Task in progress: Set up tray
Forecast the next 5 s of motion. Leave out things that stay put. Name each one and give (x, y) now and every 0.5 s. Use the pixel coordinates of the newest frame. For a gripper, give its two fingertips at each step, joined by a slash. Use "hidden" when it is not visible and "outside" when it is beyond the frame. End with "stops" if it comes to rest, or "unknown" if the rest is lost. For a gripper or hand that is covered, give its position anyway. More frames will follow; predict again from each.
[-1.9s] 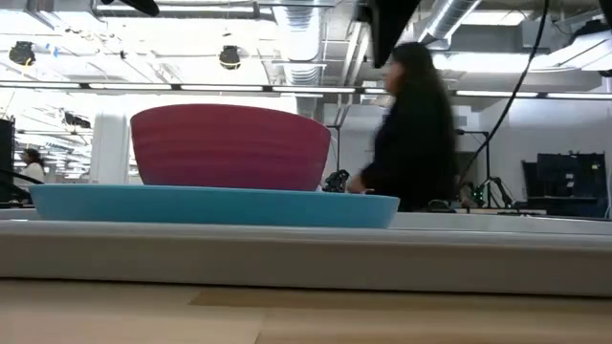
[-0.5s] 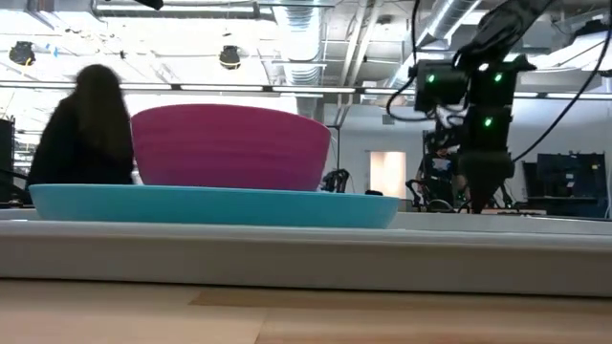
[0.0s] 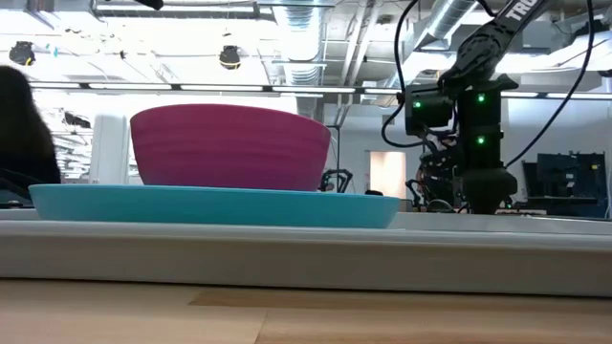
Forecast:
magenta bowl: (230, 155) (230, 155) (230, 155) (230, 155) (230, 155) (230, 155) (230, 155) (230, 155) (233, 155) (241, 155) (249, 156)
blue plate: (214, 207) (214, 207) (214, 207) (214, 207) (214, 207) (214, 207) (214, 207) (214, 207) (218, 208) (227, 208) (236, 208)
pale pink cloth napkin: hidden hidden hidden (471, 212) (466, 189) (489, 185) (510, 199) (497, 212) (484, 228) stops
robot's right gripper: (481, 236)/(477, 226) (473, 231)/(471, 227) (463, 229)/(462, 225) (462, 226)/(462, 226) (428, 177)/(428, 177) (472, 161)/(468, 163) (459, 173)/(452, 182) (483, 176)/(464, 194) (447, 203)/(429, 206) (424, 233)/(410, 231) (453, 252)/(435, 246)

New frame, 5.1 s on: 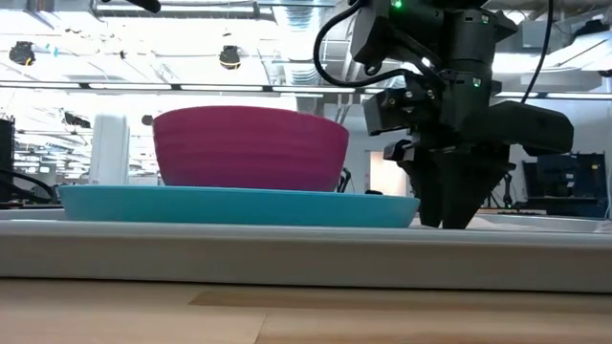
robot's left gripper: (163, 24)/(163, 24) (163, 24)/(163, 24) (163, 24)/(163, 24) (177, 22)/(177, 22) (204, 64)/(208, 64) (230, 146)/(235, 146) (226, 191)/(232, 191) (226, 201)/(232, 201) (225, 201)/(231, 201) (225, 201)/(231, 201) (220, 205)/(227, 204)
robot's right gripper: (452, 246)/(434, 241) (452, 236)/(433, 232) (463, 174)/(442, 175) (419, 143)/(409, 144) (372, 99)/(374, 102) (348, 135)/(354, 134) (349, 116)/(358, 118) (338, 121)/(345, 122) (351, 148)/(357, 150) stops

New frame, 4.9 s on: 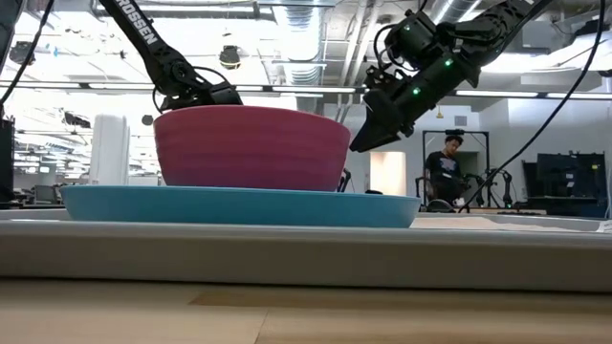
robot's left gripper: (220, 204)/(227, 203) (223, 216)/(229, 216) (229, 213)/(236, 212) (233, 219)/(240, 218) (236, 218)/(239, 218) (237, 218)/(237, 218) (244, 210)/(244, 210) (234, 205)/(234, 205) stops
robot's right gripper: (349, 148)/(356, 150) (349, 149)/(356, 150) (355, 156)/(360, 157) (354, 155)/(360, 157) (354, 155)/(360, 156) (354, 155)/(360, 156) (352, 153)/(358, 154) (339, 133)/(345, 133) (334, 122)/(340, 123) stops

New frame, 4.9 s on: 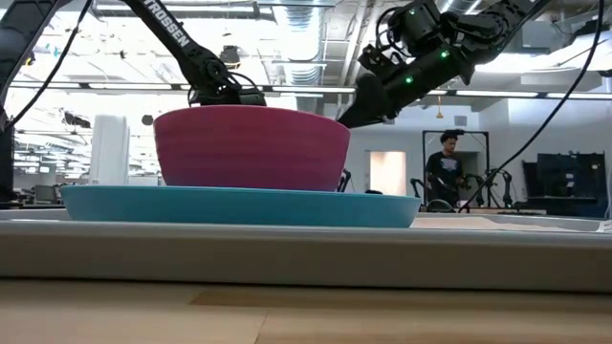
magenta bowl: (251, 156) (251, 156) (251, 156) (251, 156) (251, 156) (251, 156) (251, 156) (235, 154) (218, 152) stops
iridescent metal fork: hidden hidden hidden hidden (309, 109) (376, 109) (437, 140) (457, 186) (475, 207) (424, 224) (424, 224)
robot's left gripper: (234, 205)/(234, 205) (224, 210)/(229, 212) (223, 222)/(229, 224) (231, 201)/(232, 201) (284, 126)/(285, 126) (381, 86)/(381, 86) (461, 144)/(461, 144) (448, 165)/(448, 165) (464, 209)/(466, 208) (438, 223)/(452, 215) (406, 112)/(419, 104)
robot's right gripper: (335, 125)/(340, 126) (335, 127)/(341, 127) (335, 127)/(340, 127) (350, 142)/(355, 140) (405, 125)/(413, 122) (448, 93)/(455, 93) (449, 74)/(457, 71) (445, 73)/(454, 70) (450, 87)/(459, 84) (459, 91)/(465, 88) (459, 89)/(466, 86)

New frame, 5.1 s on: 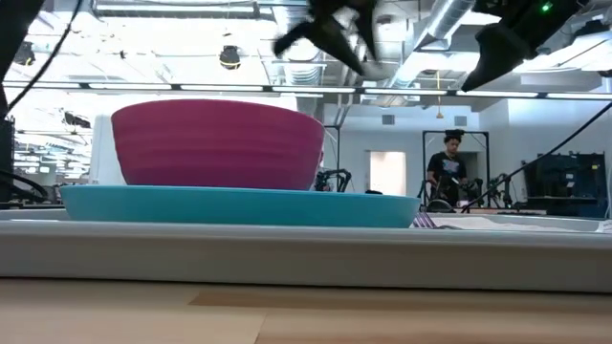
robot's left gripper: (370, 87)/(381, 81) (237, 61)/(244, 63) (204, 110)/(209, 114) (201, 179)/(207, 179) (194, 193)/(200, 194) stops
robot's right gripper: (462, 91)/(469, 88) (461, 91)/(468, 88) (447, 82)/(453, 83) (421, 67)/(429, 70) (404, 105)/(411, 105) (372, 93)/(383, 98) (372, 87)/(383, 93) (371, 87)/(382, 93) (370, 86)/(382, 92) (360, 62)/(372, 72) (361, 66)/(373, 76)

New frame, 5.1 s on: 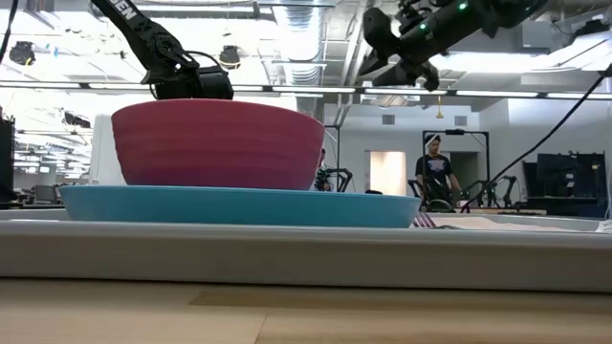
robot's left gripper: (194, 193)/(200, 194) (194, 193)/(200, 194) (194, 193)/(200, 194) (194, 193)/(200, 194) (194, 193)/(200, 194) (206, 187)/(212, 187) (208, 171)/(215, 172) (193, 175)/(199, 176) stops
robot's right gripper: (358, 73)/(371, 83) (306, 106)/(317, 115) (268, 121)/(279, 130) (265, 116)/(276, 125) (266, 137)/(278, 146) (263, 125)/(276, 133) (241, 168)/(256, 174) (250, 183)/(267, 188) (245, 192)/(261, 195) (238, 217)/(255, 218) (256, 228)/(269, 226)

